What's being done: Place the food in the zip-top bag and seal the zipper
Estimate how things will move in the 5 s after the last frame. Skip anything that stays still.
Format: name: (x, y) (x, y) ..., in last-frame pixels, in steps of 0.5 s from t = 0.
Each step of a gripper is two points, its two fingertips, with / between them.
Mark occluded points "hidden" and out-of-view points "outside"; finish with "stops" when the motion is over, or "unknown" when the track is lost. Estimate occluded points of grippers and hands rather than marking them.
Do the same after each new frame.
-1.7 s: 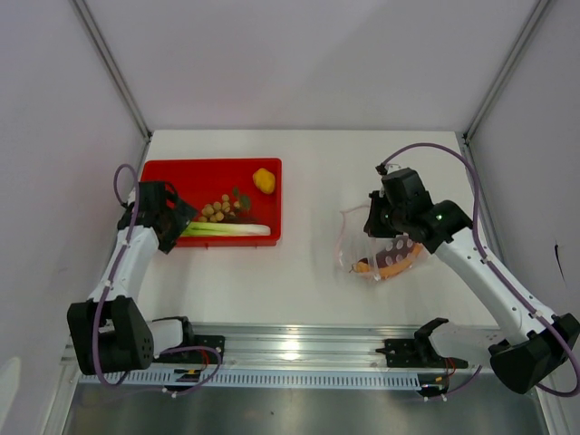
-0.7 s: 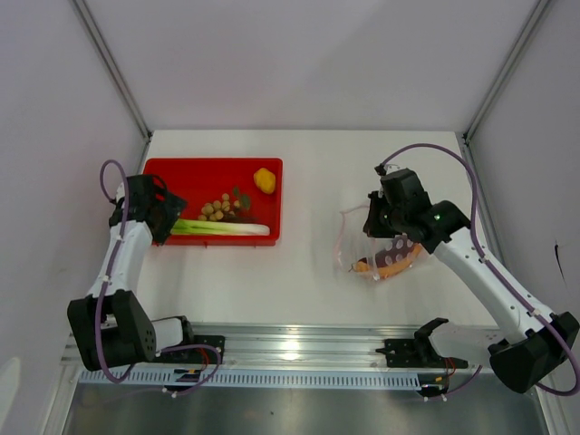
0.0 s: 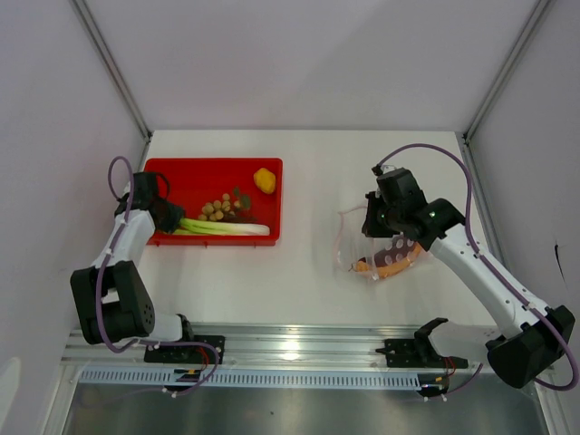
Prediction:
celery bunch: (217, 227) (212, 223) (212, 218) (221, 213) (248, 206) (283, 203) (301, 203) (309, 215) (309, 242) (312, 255) (345, 261)
clear zip-top bag: (378, 243) (378, 243) (375, 242) (370, 240) (363, 241) (350, 249) (337, 255) (327, 260) (324, 257) (324, 241) (353, 242)
dark red and orange meat slab: (389, 259) (389, 259) (386, 258) (381, 256) (374, 258) (358, 266) (345, 271) (335, 274) (332, 266) (333, 241) (351, 231)
robot's left gripper: (179, 224)/(183, 218) (183, 212)/(183, 212) (187, 195)/(187, 195) (203, 174)/(203, 174) (244, 178)/(244, 178) (285, 175)/(285, 175) (306, 175)/(306, 175) (316, 175)/(316, 175) (295, 216)/(295, 216) (291, 246)/(291, 246) (322, 247)/(322, 247)
robot's right gripper: (363, 229)/(363, 229) (364, 230)/(364, 230) (362, 227)/(362, 227) (354, 224)/(354, 224) (343, 229)/(343, 229) (326, 239)/(326, 239) (317, 244)/(317, 244) (312, 249)/(312, 249) (310, 238)/(310, 238) (310, 231)/(310, 231) (357, 232)/(357, 232)

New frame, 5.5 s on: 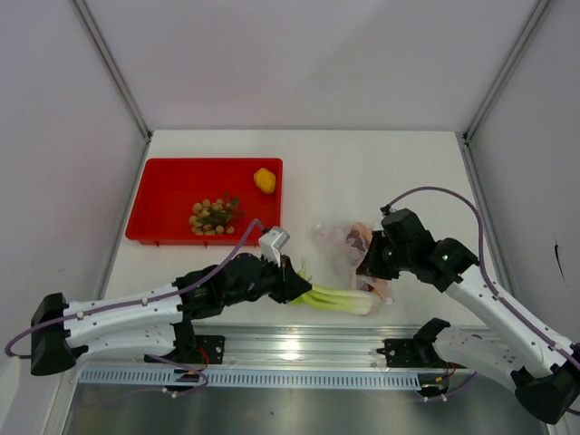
celery bunch: (332, 298) (320, 303) (314, 306) (312, 306) (311, 306) (305, 307) (301, 312) (297, 312) (299, 297) (306, 286) (313, 275)
clear zip-top bag: (356, 264) (351, 261) (349, 261) (349, 260) (349, 259) (348, 254) (347, 247) (348, 240) (335, 239) (330, 237) (328, 232)
dark red and orange meat slab: (365, 256) (367, 258) (367, 259) (366, 259) (366, 259) (363, 257) (360, 255) (355, 252) (340, 250) (336, 245) (334, 241)
robot's left gripper: (308, 284)/(311, 285) (277, 304)/(299, 318) (296, 291)/(316, 318) (310, 286)/(326, 314) (303, 292)/(319, 318) (300, 307)/(304, 312) (307, 312)/(312, 315) (300, 318)/(306, 319) (307, 294)/(314, 294) (307, 286)/(313, 284) (320, 273)/(326, 270)
robot's right gripper: (357, 271)/(357, 271) (342, 271)/(342, 271) (341, 273)/(341, 273) (342, 272)/(342, 272) (343, 271)/(343, 271) (338, 262)/(338, 262) (330, 241)/(330, 241) (334, 235)/(334, 235) (326, 239)/(326, 239) stops

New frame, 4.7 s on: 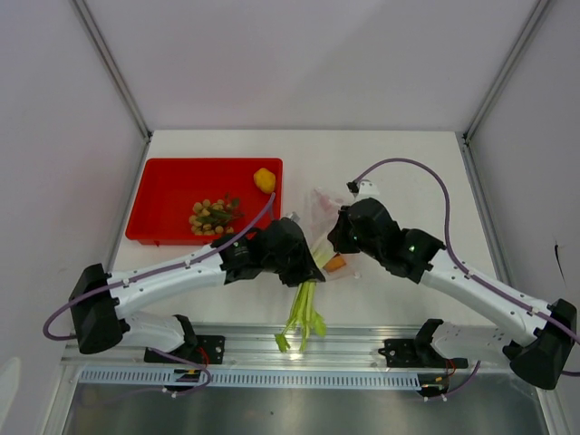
celery bunch: (310, 282) (317, 269) (318, 252) (325, 254) (334, 260) (336, 264) (337, 268) (339, 257) (348, 250) (345, 263) (342, 275)
clear zip-top bag: (331, 235) (325, 229) (329, 223) (340, 234) (351, 249) (354, 252) (358, 247) (358, 246) (368, 246) (371, 259) (373, 269)
dark red and orange meat slab: (336, 243) (331, 238) (333, 234) (345, 244) (360, 258) (365, 261) (371, 255) (367, 260) (373, 264) (376, 275) (378, 284)
robot's left gripper: (317, 281)/(323, 278) (319, 263)/(325, 259) (316, 244)/(322, 241) (313, 245)/(333, 240) (311, 268)/(328, 269) (311, 282)/(323, 285) (324, 285)/(324, 285) (326, 259)/(326, 259) (339, 262)/(339, 262) (309, 257)/(331, 260) (307, 259)/(320, 265)
robot's right gripper: (329, 236)/(329, 236) (327, 238)/(327, 238) (327, 245)/(327, 245) (330, 248)/(330, 248) (331, 250)/(331, 250) (331, 250)/(331, 250) (333, 251)/(333, 251) (333, 250)/(333, 250) (339, 254)/(339, 254) stops

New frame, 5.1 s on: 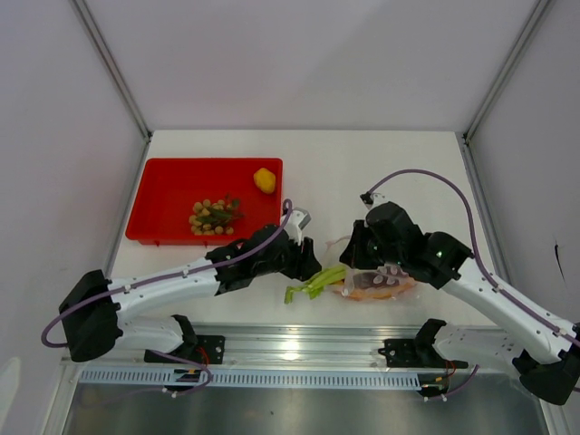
celery bunch: (342, 275) (347, 262) (352, 250) (364, 255) (361, 258) (358, 258) (379, 247) (364, 247) (357, 278) (347, 272) (343, 268)
clear zip-top bag: (373, 269) (371, 253) (369, 236) (371, 247) (369, 246) (366, 245) (385, 235) (375, 230) (363, 263) (354, 259) (350, 255)
dark red and orange meat slab: (378, 284) (373, 271) (367, 258) (371, 276) (366, 280) (359, 283) (404, 251) (373, 259) (381, 275) (374, 270) (372, 266)
robot's left gripper: (308, 261)/(321, 267) (319, 264)/(319, 264) (346, 228)/(346, 228) (335, 241)/(335, 241) (342, 242)/(342, 242) (346, 229)/(346, 229) (343, 235)/(343, 235) (350, 231)/(350, 231) (328, 283)/(328, 283) (304, 261)/(309, 262) (300, 289)/(305, 291)
robot's right gripper: (341, 258)/(341, 258) (349, 250)/(349, 250) (386, 205)/(386, 205) (384, 213)/(384, 213) (380, 218)/(380, 218) (384, 205)/(384, 205) (391, 207)/(391, 207) (388, 205)/(388, 205) (365, 258)/(365, 258) (340, 256)/(340, 256) (334, 250)/(334, 250)

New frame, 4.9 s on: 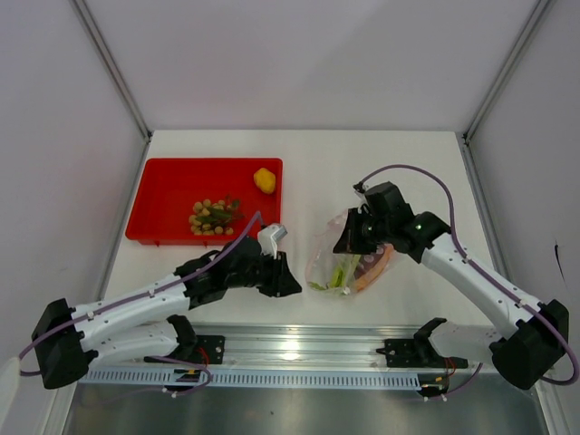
robot's left gripper: (296, 287)/(301, 289) (307, 293)/(314, 295) (308, 283)/(321, 288) (310, 284)/(320, 288) (310, 287)/(318, 290) (312, 291)/(314, 291) (331, 279)/(331, 279) (339, 284)/(339, 284) (329, 285)/(331, 286) (308, 271)/(326, 278) (270, 244)/(294, 248)

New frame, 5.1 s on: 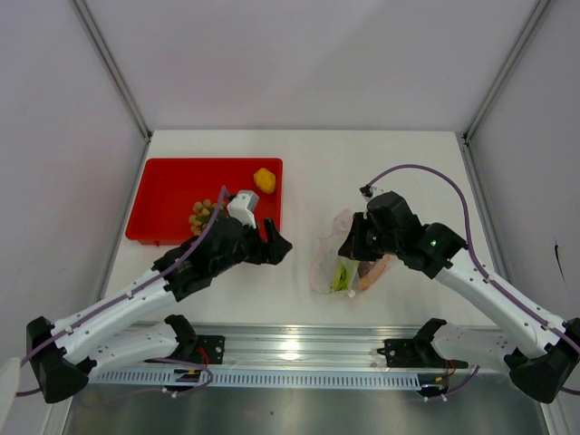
longan bunch with leaves: (215, 216) (215, 216) (214, 216) (215, 213) (227, 206) (256, 206) (282, 220) (304, 259) (312, 263) (318, 265) (325, 264)
robot's left gripper: (266, 241)/(290, 244) (232, 212)/(257, 203) (235, 223)/(254, 206) (235, 219)/(241, 210) (241, 213)/(241, 213) (252, 201)/(252, 201) (277, 262)/(277, 262) (289, 292)/(289, 292) (296, 298)/(296, 298) (294, 297)/(294, 297) (303, 297)/(303, 297)
robot's right gripper: (340, 251)/(340, 251) (343, 250)/(343, 250) (344, 249)/(344, 249) (343, 249)/(343, 249) (343, 249)/(343, 249) (341, 246)/(341, 246) stops

